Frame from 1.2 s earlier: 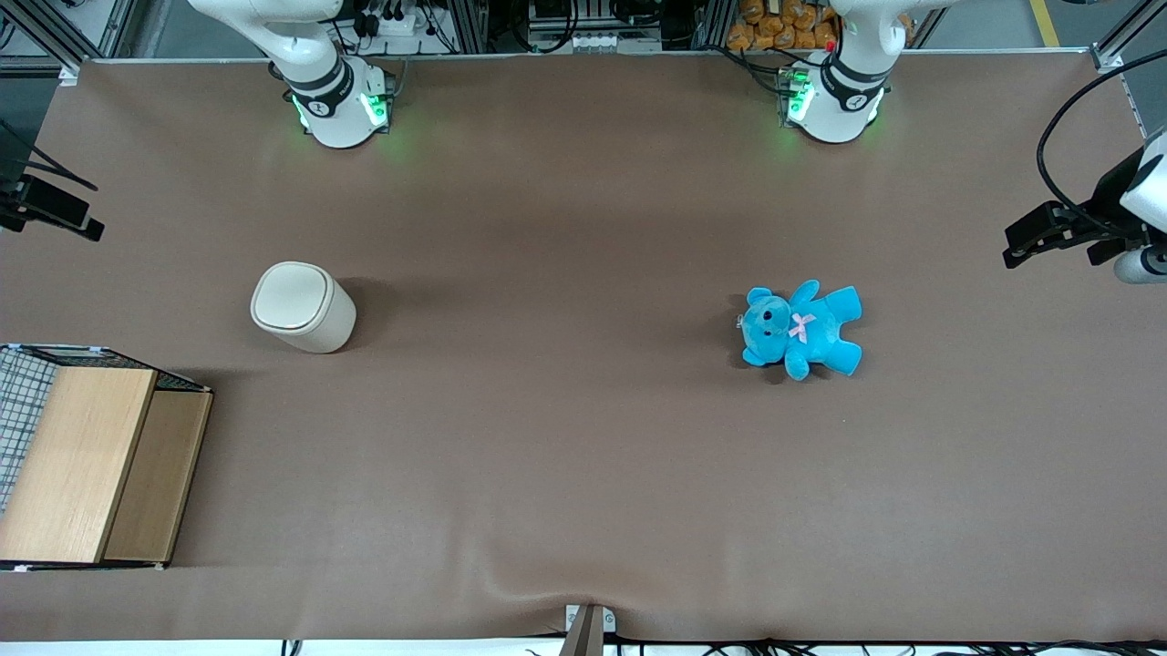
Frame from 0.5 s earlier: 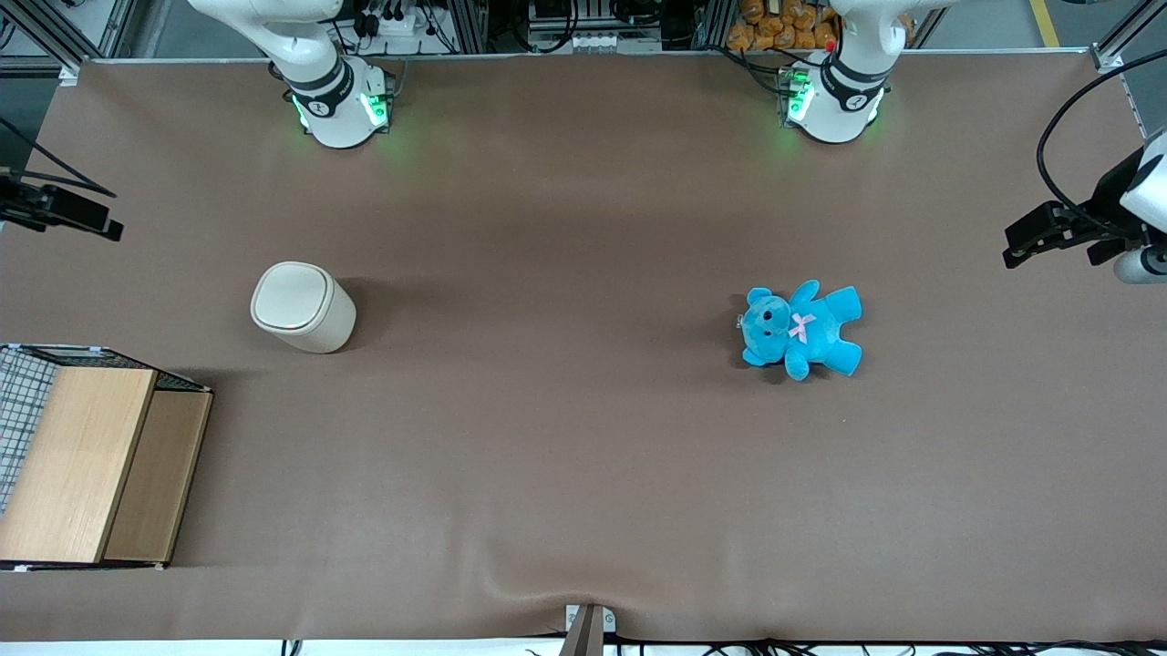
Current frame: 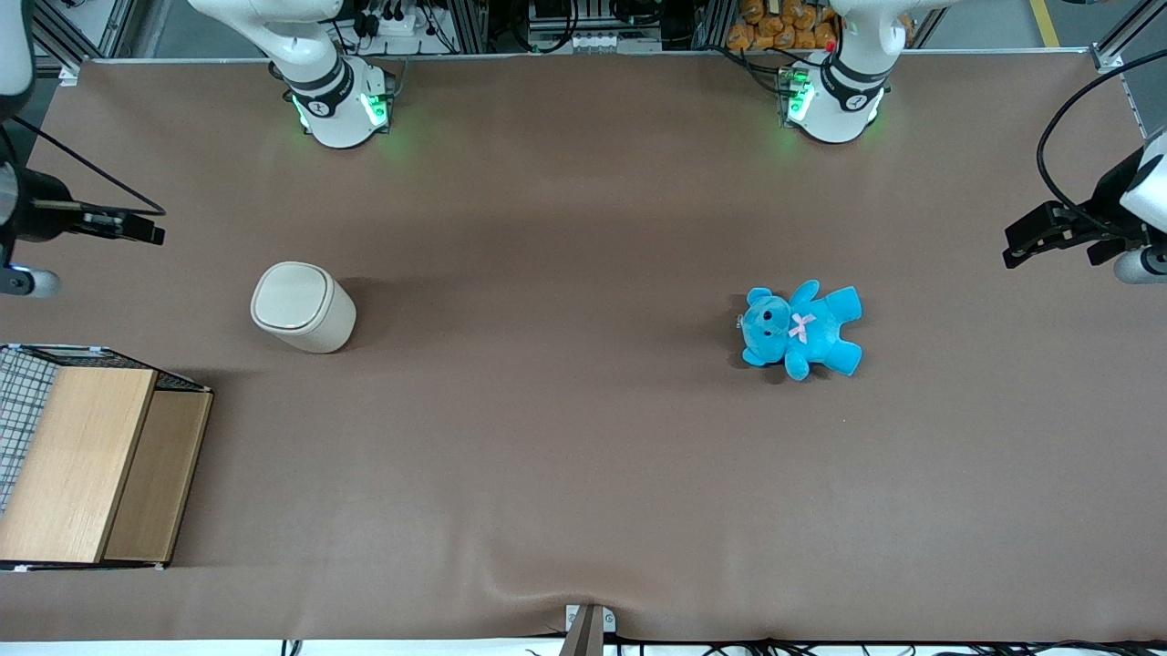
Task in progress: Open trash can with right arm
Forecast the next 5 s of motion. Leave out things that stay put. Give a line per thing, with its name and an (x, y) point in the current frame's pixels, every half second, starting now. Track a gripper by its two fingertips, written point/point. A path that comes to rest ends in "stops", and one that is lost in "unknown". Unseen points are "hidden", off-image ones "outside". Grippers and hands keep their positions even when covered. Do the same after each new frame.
gripper: (121, 231)/(162, 237) (194, 250)/(194, 250) (235, 268)/(235, 268) (251, 284)/(252, 284) (258, 292)/(259, 292) (264, 293)/(265, 293) (264, 295)/(265, 295) (263, 291)/(263, 291) (245, 279)/(246, 279) (206, 262)/(235, 269) (119, 254)/(178, 268)

